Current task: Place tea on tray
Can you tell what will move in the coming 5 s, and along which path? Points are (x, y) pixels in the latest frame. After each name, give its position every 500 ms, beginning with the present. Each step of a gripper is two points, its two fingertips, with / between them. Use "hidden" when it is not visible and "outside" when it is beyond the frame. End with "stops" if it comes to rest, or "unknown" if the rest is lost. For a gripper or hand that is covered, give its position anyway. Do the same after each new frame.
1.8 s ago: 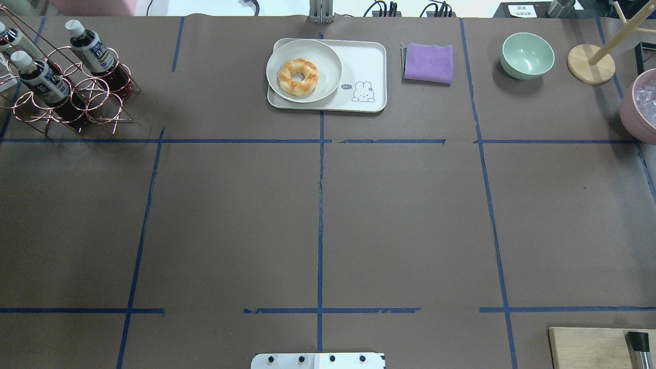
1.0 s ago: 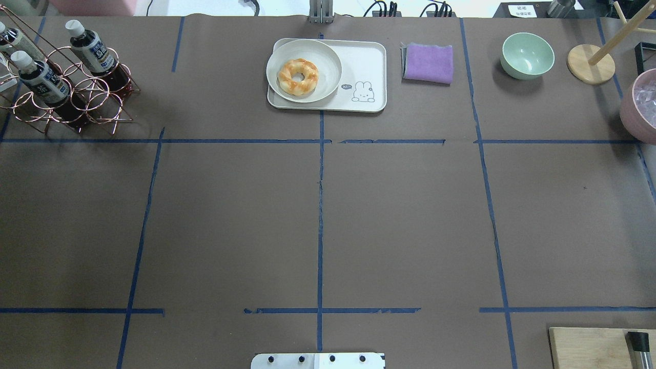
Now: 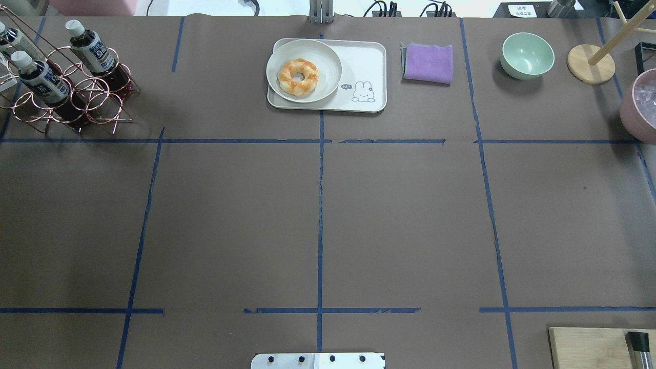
tea bottle with white cap: (52, 91) (52, 91) (52, 91) (52, 91) (52, 91) (52, 91) (52, 91) (52, 91) (52, 89) (48, 85) (29, 75)
robot's left gripper: outside outside outside outside/(7, 66) outside/(33, 59) outside/(39, 59) (5, 58)/(40, 59) (14, 57)/(34, 58) (15, 52)/(30, 53) (3, 45)/(19, 46) outside

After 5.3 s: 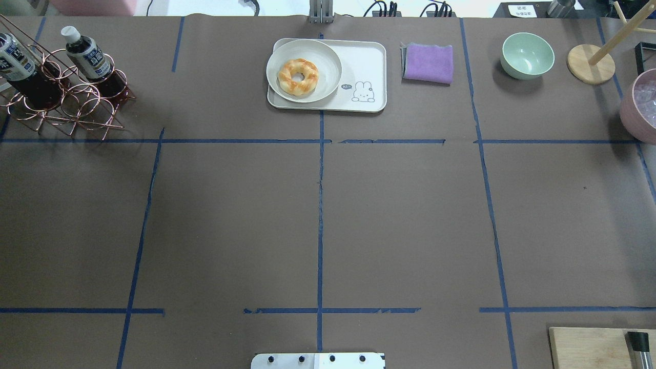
tea bottle with white cap: (26, 73) (16, 74) (7, 87) (24, 95) (110, 99) (209, 144) (274, 161) (305, 168) (320, 172) stops
robot's left gripper: outside outside outside outside/(6, 24) (128, 65)/(148, 68) (216, 112)/(235, 114) (263, 128)/(280, 130) (297, 138)/(314, 140) (303, 142)/(319, 144) (302, 141)/(330, 144) (297, 138)/(345, 141)

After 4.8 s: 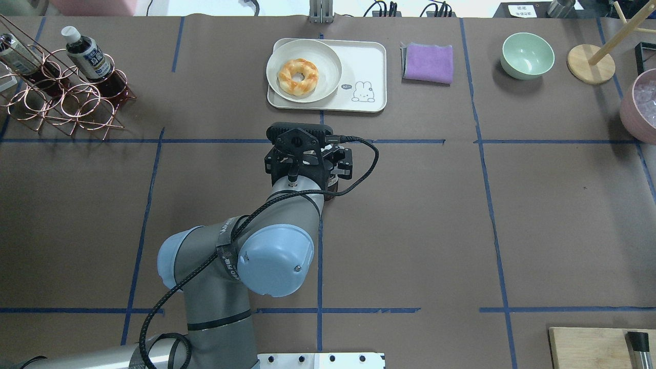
robot's left gripper: (296, 141)/(342, 144) (292, 130)/(342, 133) (222, 109)/(270, 109) (141, 118)/(187, 117) (53, 128)/(103, 131) outside/(39, 145) outside/(26, 154) outside/(10, 154) outside/(6, 155) stops
robot's right gripper: outside outside outside outside (630, 51)/outside (512, 65)/(555, 65) (399, 95)/(445, 98) (331, 126)/(379, 130) (311, 144)/(357, 146) (306, 153)/(347, 154) (312, 156)/(338, 157)

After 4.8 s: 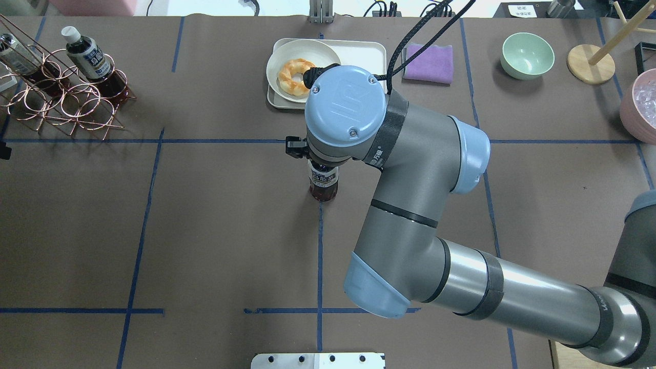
tea bottle with white cap: (324, 173) (324, 173) (330, 155) (337, 131) (350, 90) (362, 49) (369, 48) (370, 51) stops
robot's right gripper: (311, 156)/(339, 157) (313, 156)/(335, 157) (317, 152)/(334, 153) (329, 113)/(346, 114) (351, 54)/(368, 55) (359, 21)/(375, 22) (366, 22)/(381, 24) (368, 26)/(383, 27) (368, 28)/(383, 29) (363, 27)/(389, 29) (368, 8)/(411, 13)

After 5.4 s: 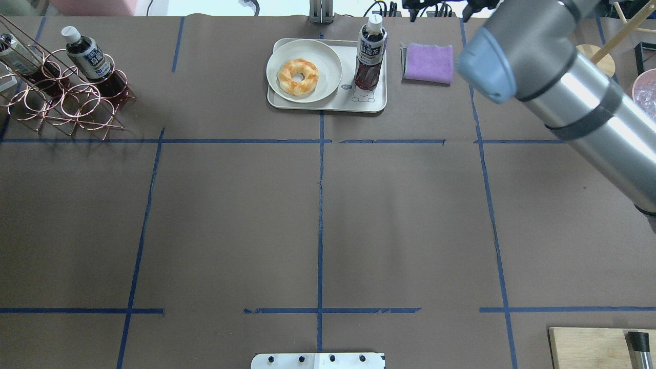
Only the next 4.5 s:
robot's right gripper: (427, 24)/(476, 23) (525, 59)/(572, 53) (650, 102)/outside outside outside stops

